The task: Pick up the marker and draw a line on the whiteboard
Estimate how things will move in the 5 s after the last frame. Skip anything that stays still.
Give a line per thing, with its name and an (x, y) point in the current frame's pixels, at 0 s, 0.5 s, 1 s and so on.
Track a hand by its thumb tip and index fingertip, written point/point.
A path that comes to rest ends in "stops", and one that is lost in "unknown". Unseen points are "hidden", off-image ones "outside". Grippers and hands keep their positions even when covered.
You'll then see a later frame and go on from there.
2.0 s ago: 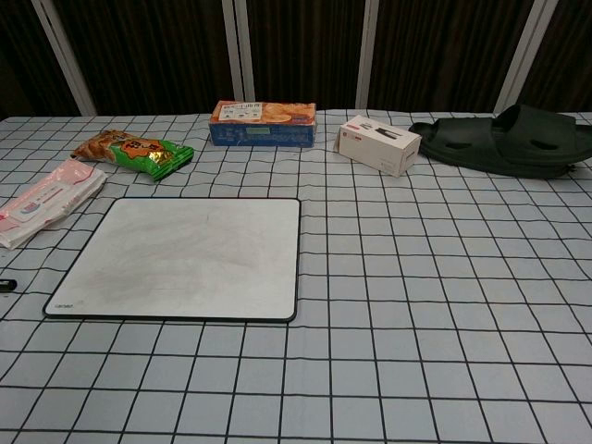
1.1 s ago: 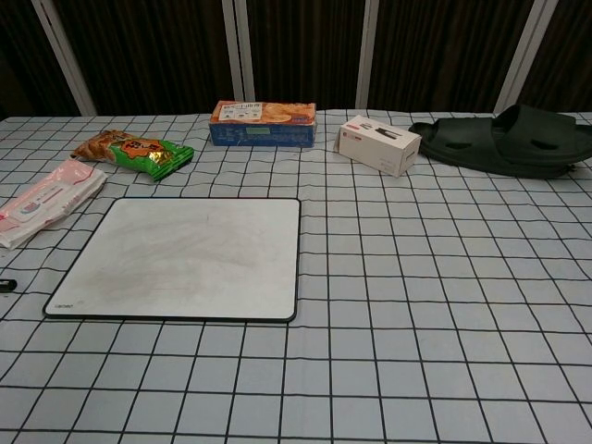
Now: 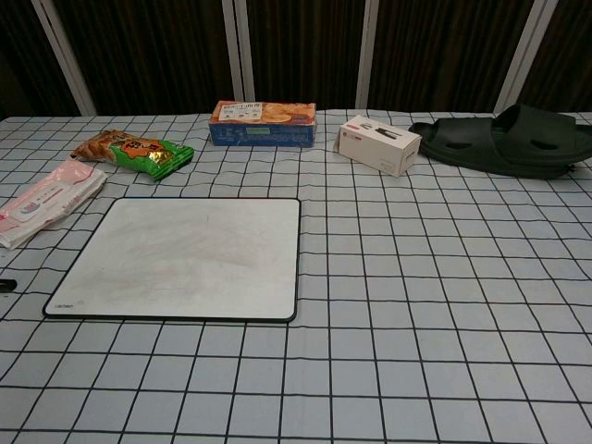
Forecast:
green marker with black cap: (6, 286) (6, 286) (6, 286) (6, 286) (6, 286) (6, 277) (9, 178) (60, 121) (127, 120) (161, 125) (181, 152)
robot hand with orange thumb: outside outside outside outside outside outside (15, 187)/(27, 169) (68, 111)/(67, 95) (137, 109)/(136, 95) (167, 120)/(169, 106) (186, 145)/(188, 129)

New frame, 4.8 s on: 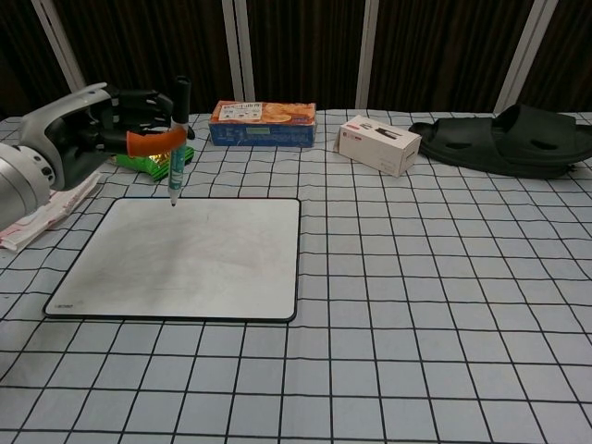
green marker with black cap: (179, 141) (185, 168) (191, 186) (199, 187) (207, 191) (196, 192) (181, 177) (173, 173) (180, 189) stops
robot hand with orange thumb: (183, 134)/(185, 117) (190, 162)/(192, 146) (196, 180)/(198, 165) (203, 180)/(205, 166) (212, 184)/(213, 169) (203, 186)/(205, 172) (186, 170)/(188, 156) (178, 166)/(180, 150) (187, 181)/(188, 166) stops

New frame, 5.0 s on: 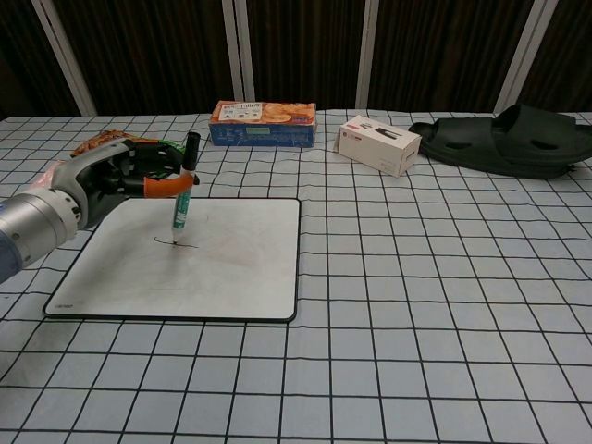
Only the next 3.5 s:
green marker with black cap: (185, 188) (185, 192) (170, 187) (150, 172) (67, 99) (9, 164) (12, 232) (15, 287)
robot hand with orange thumb: (191, 180)/(192, 166) (194, 183)/(194, 170) (177, 179)/(178, 164) (154, 162)/(155, 145) (73, 93)/(73, 73) (6, 177)/(8, 153) (3, 211)/(16, 206) (0, 239)/(21, 249)

